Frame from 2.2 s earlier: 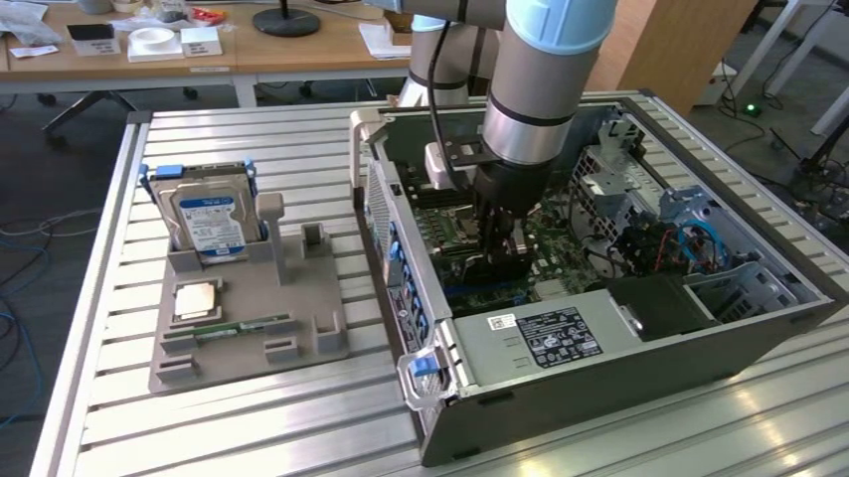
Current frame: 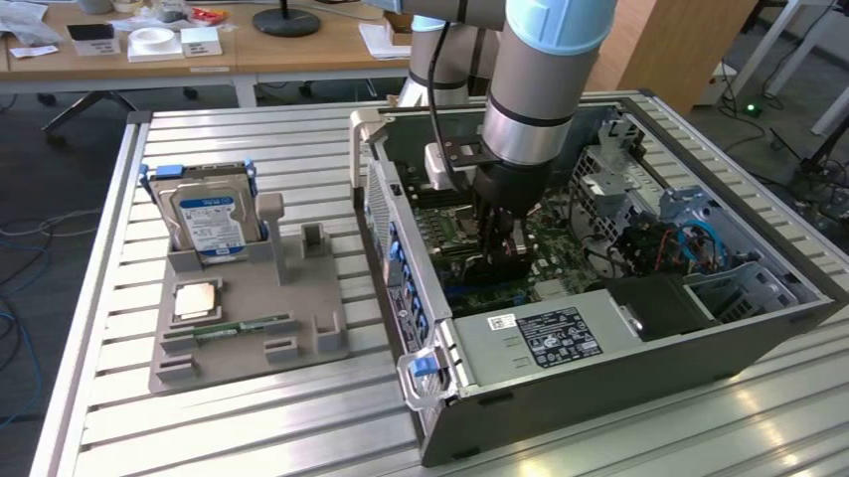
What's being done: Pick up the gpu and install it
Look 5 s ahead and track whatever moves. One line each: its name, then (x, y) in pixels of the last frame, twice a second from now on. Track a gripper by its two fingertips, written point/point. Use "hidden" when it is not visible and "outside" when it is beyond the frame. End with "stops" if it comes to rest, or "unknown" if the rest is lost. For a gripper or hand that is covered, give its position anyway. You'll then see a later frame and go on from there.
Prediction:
gripper: (483, 259)/(487, 270) (483, 259)/(487, 270) (483, 259)/(487, 270) (482, 254)/(489, 274) (482, 253)/(489, 273) (483, 250)/(490, 269) (485, 242)/(493, 262) (489, 231)/(496, 251) (492, 221)/(500, 241) (494, 213)/(502, 233) (496, 206)/(505, 226)

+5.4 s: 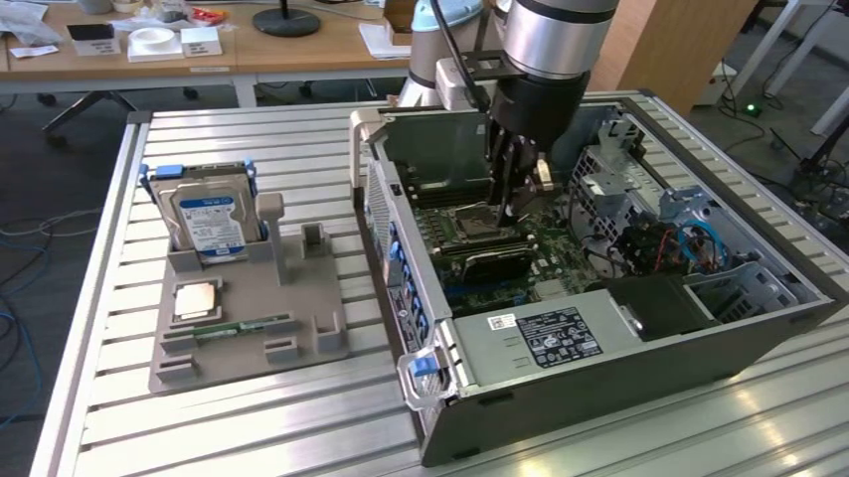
gripper: (496, 206)/(505, 225) (496, 206)/(505, 225) (496, 206)/(505, 225) (498, 211)/(502, 221) (500, 215)/(500, 216) (500, 215)/(500, 216) (500, 217)/(500, 217) (498, 222)/(498, 223) stops

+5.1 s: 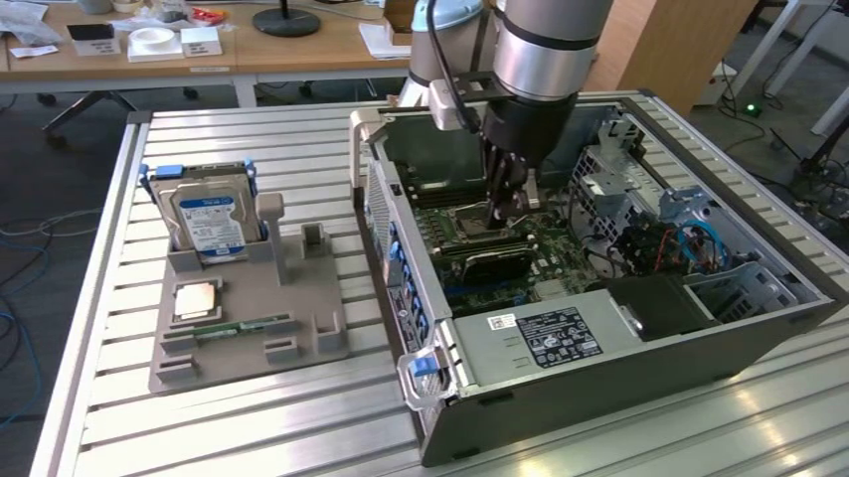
gripper: (493, 227)/(493, 227) (491, 227)/(491, 227) (490, 229)/(490, 229) (488, 232)/(489, 233) (488, 233)/(488, 233) (487, 232)/(488, 233) (486, 236)/(486, 237) (485, 239)/(485, 239) (484, 242)/(484, 243) stops

